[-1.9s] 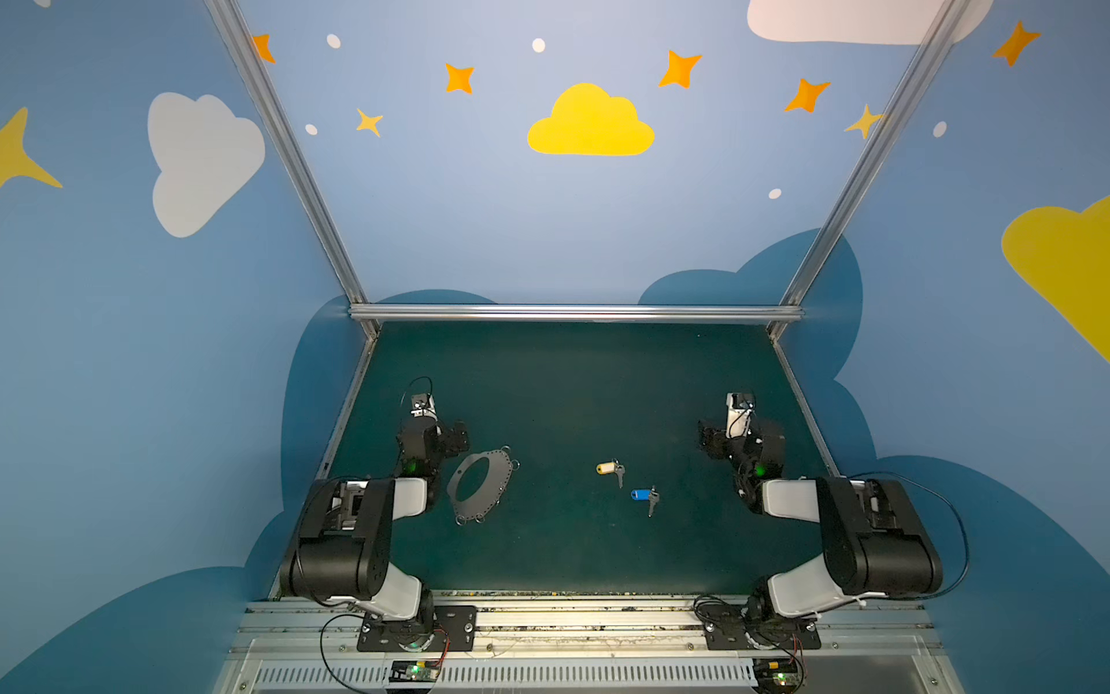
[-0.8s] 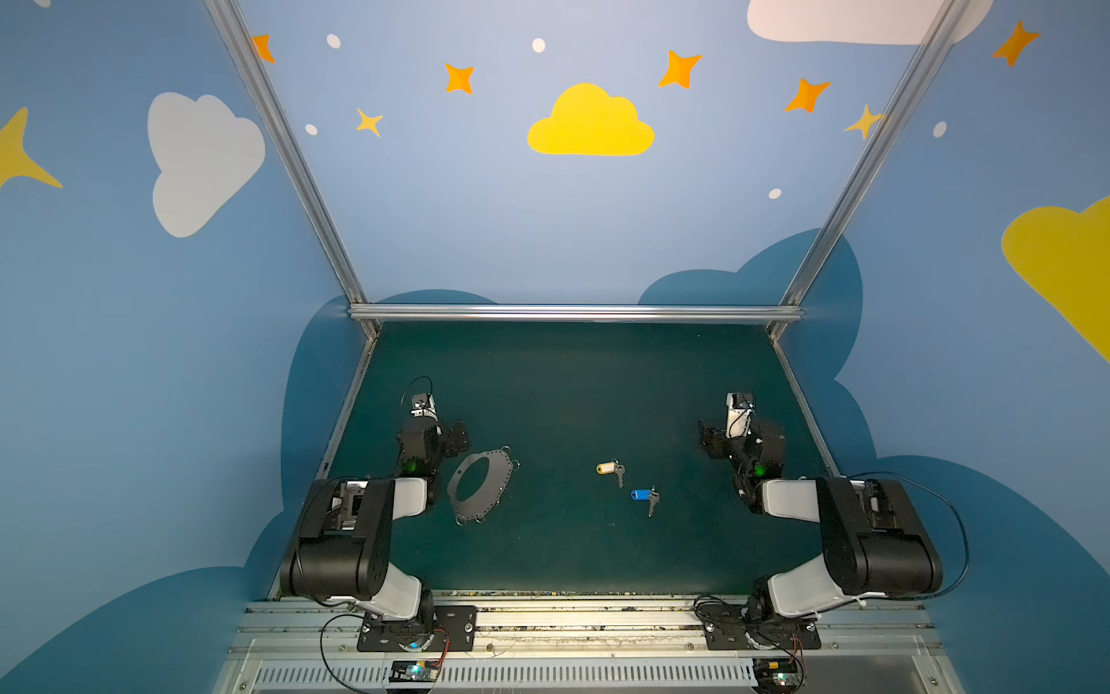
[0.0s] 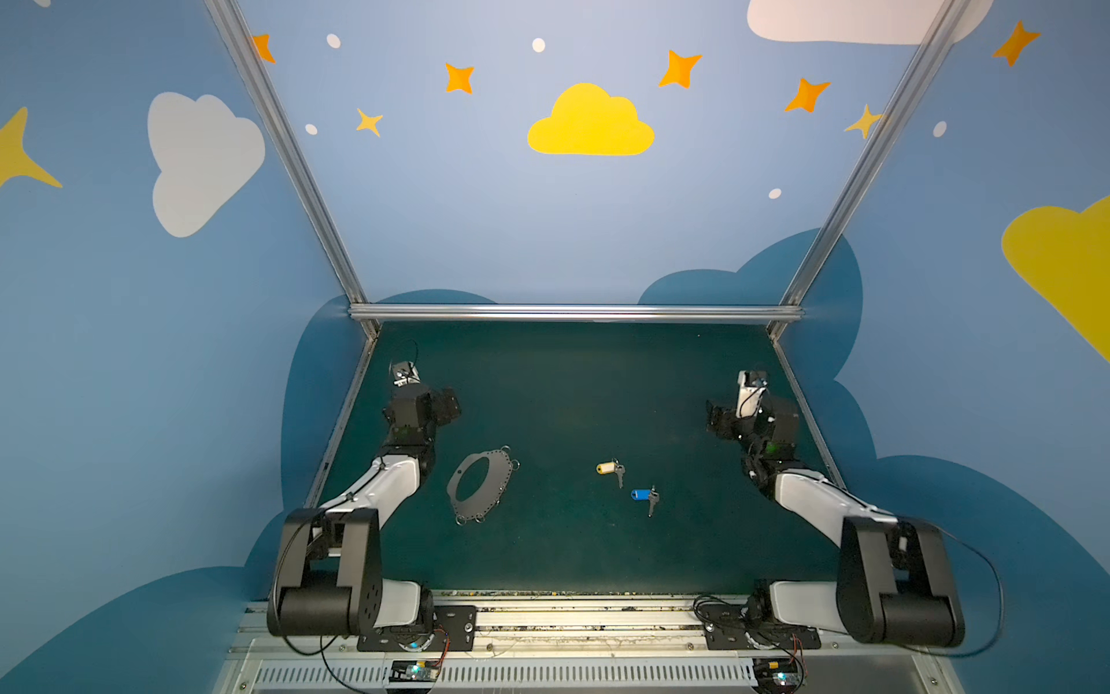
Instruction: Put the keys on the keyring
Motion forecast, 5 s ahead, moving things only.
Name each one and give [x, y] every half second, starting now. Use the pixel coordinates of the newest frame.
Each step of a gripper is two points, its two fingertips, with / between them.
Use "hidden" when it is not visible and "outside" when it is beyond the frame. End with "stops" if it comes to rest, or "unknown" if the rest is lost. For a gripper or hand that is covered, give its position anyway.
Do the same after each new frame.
key with yellow tag: [610, 470] [610, 470] [610, 470] [610, 470] [610, 470] [609, 468] hidden [591, 422] [590, 422] [587, 427] [586, 430]
left gripper: [460, 404]/[456, 413] [486, 408]/[482, 416] [548, 450]/[544, 457] [564, 458]/[561, 466] [563, 458]/[559, 467] [560, 458]/[556, 467] [557, 439]/[553, 448] [553, 401]/[552, 406] [571, 408]/[569, 415] [576, 407]/[575, 415] [580, 407]/[578, 417]
right gripper: [708, 413]/[709, 423] [702, 408]/[704, 418] [658, 457]/[661, 469] [626, 456]/[630, 468] [617, 458]/[620, 465] [614, 458]/[617, 462] [607, 439]/[609, 442] [593, 409]/[593, 413] [591, 408]/[591, 411] [590, 417]/[590, 420] [589, 422]/[589, 425]

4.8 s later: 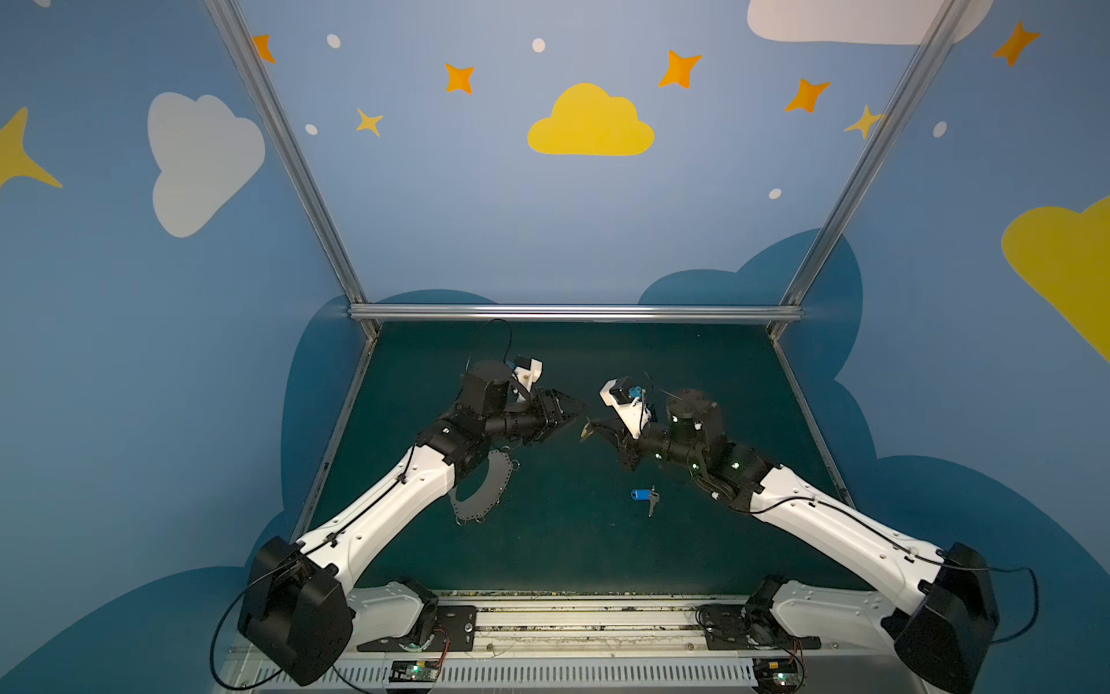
left gripper: [579, 406]/[578, 415] [582, 407]/[579, 419] [583, 410]/[580, 423] [583, 414]/[581, 425] [581, 420]/[581, 423] [581, 420]/[581, 423] [583, 420]/[583, 423] [586, 420]/[586, 423] [593, 419]/[593, 423] stops

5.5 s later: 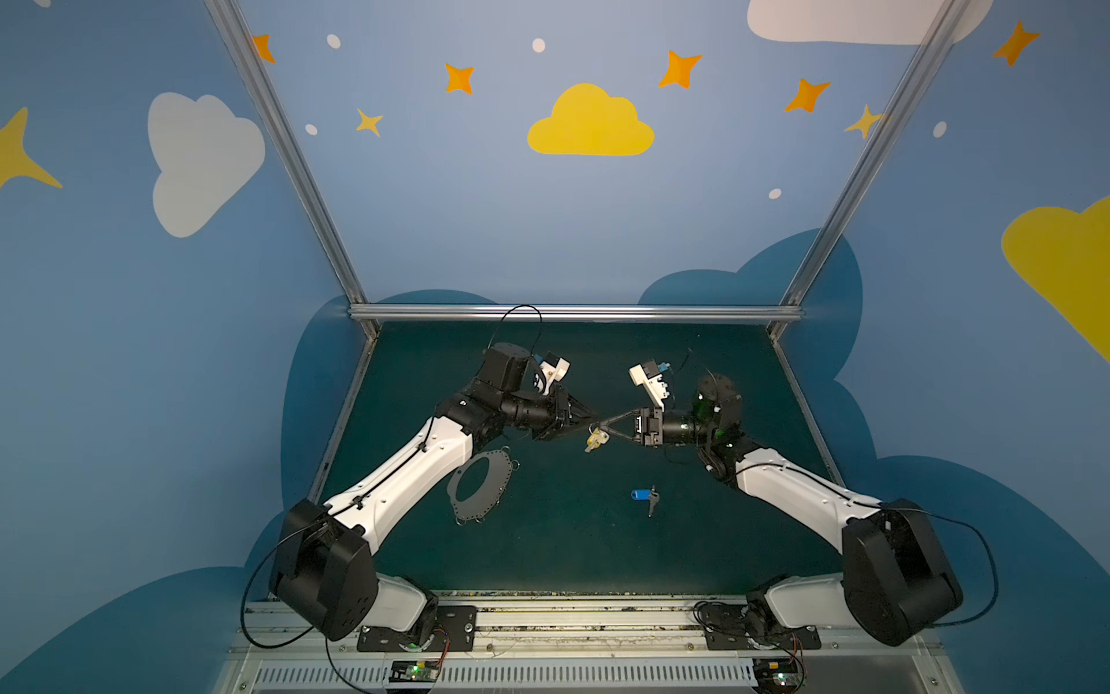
key with yellow tag: [597, 439] [597, 416] [584, 418] [589, 414] [593, 415] [586, 433] [588, 438] stops
left gripper: [595, 416]/[591, 423] [571, 409]/[569, 416] [585, 406]/[581, 419] [586, 404]/[585, 412] [587, 410]/[586, 413] [585, 429]/[583, 433] [586, 433]/[585, 437] [587, 438]/[585, 442] stops
right gripper: [598, 423]/[598, 427] [600, 403]/[600, 406] [589, 406]/[589, 409] [592, 409]/[593, 413] [603, 417]/[604, 422] [598, 433]/[598, 441] [592, 442]/[593, 451] [597, 435]/[599, 441] [599, 448]/[601, 453] [592, 453]/[593, 457] [590, 446]/[590, 449]

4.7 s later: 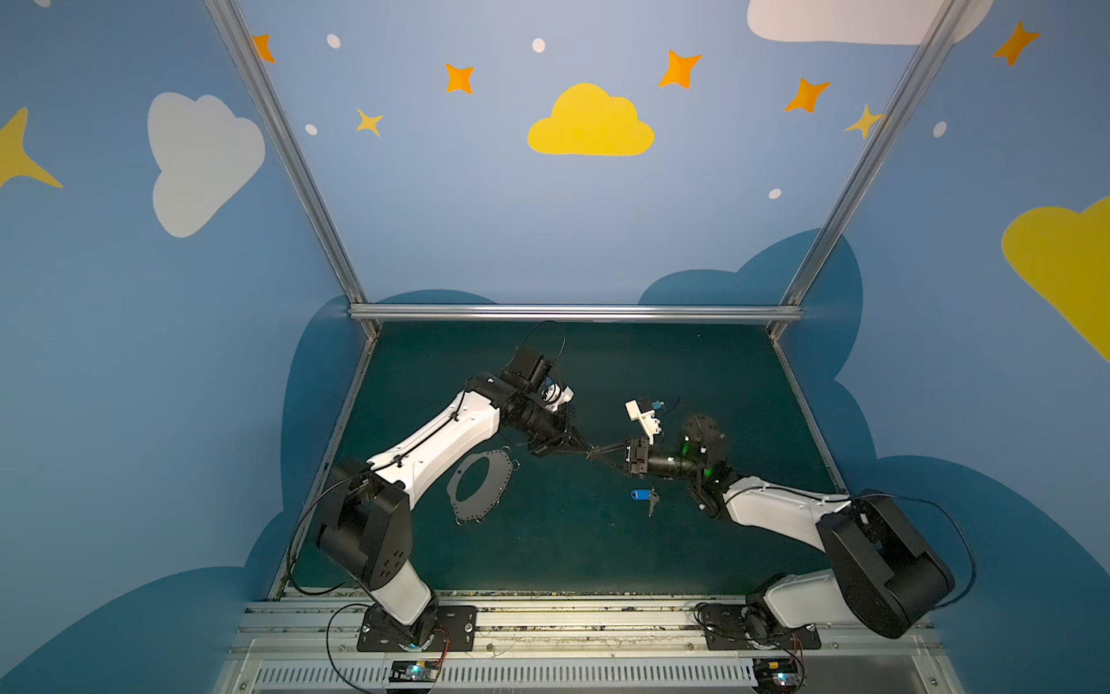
key with yellow tag: [591, 453] [591, 444] [589, 442] [587, 437] [586, 427] [584, 420] [582, 414] [581, 412] [584, 435] [583, 447] [581, 450]
left gripper: [590, 448]/[588, 451] [591, 440]/[589, 446] [590, 434]/[587, 443] [590, 428]/[586, 439] [589, 421]/[586, 433] [586, 418]/[584, 426] [582, 415]/[582, 421] [581, 410]/[580, 415] [582, 431]/[579, 435] [582, 441]/[578, 444] [581, 444]/[577, 447]
right gripper: [588, 451]/[588, 455] [590, 444]/[590, 448] [592, 440]/[592, 444] [593, 434]/[593, 438] [591, 426]/[591, 430] [589, 423]/[589, 428] [587, 419]/[588, 427] [600, 435]/[601, 441] [603, 445]/[603, 448] [597, 446]/[597, 450] [589, 447]/[589, 450]

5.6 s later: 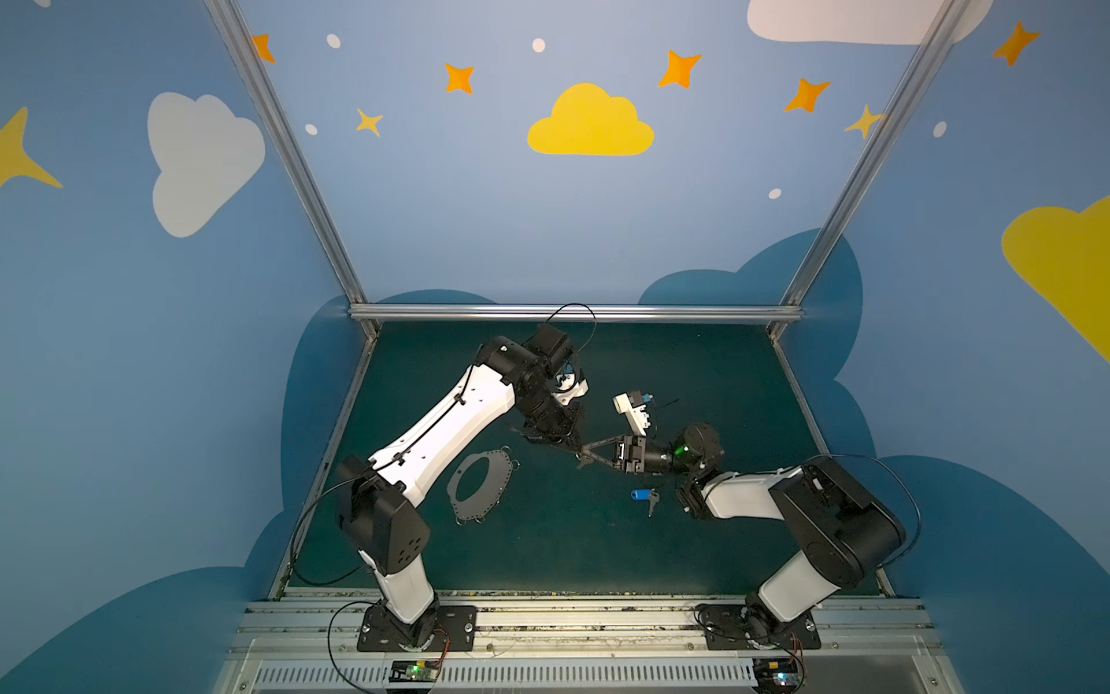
right gripper: [581, 448]/[581, 451] [580, 448]/[580, 451] [578, 441]/[578, 446] [579, 437]/[579, 441] [594, 432]/[594, 437] [596, 421]/[596, 425] [586, 430]/[586, 434] [600, 439]/[600, 446] stops

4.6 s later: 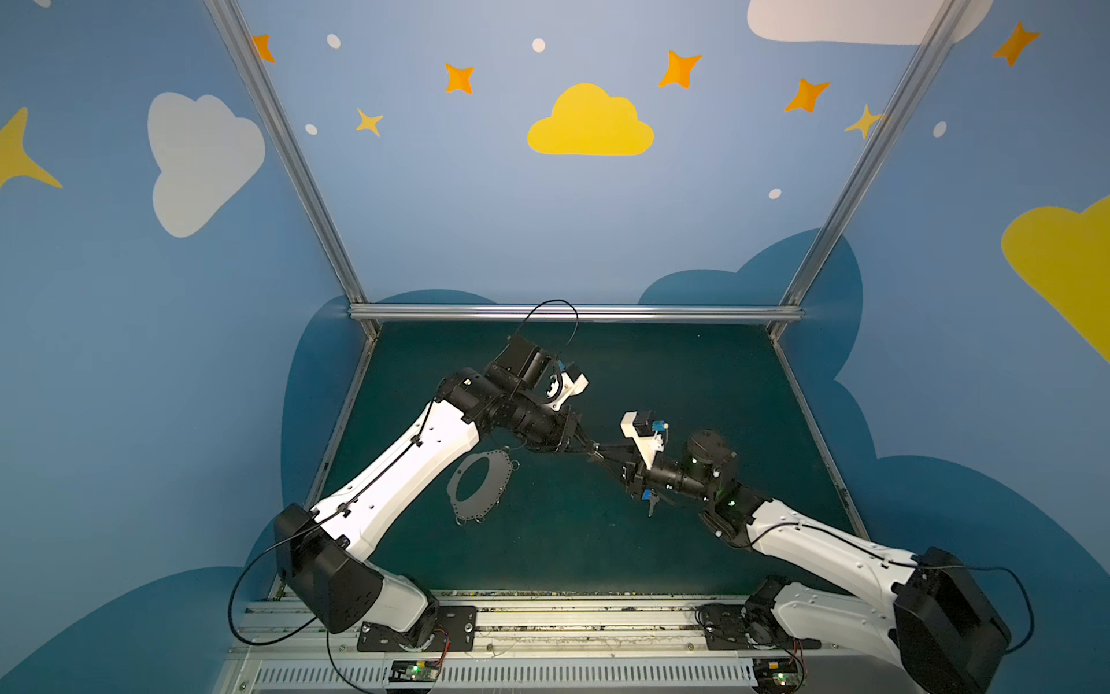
left gripper: [593, 446]/[591, 449] [591, 446]/[589, 449] [588, 446]/[586, 449] [588, 448]/[586, 451] [591, 446]/[590, 449] [597, 446]/[595, 449] [596, 445]/[593, 450] [595, 444]/[592, 451] [580, 447]/[576, 454] [554, 452]/[551, 459] [539, 455]/[536, 462]

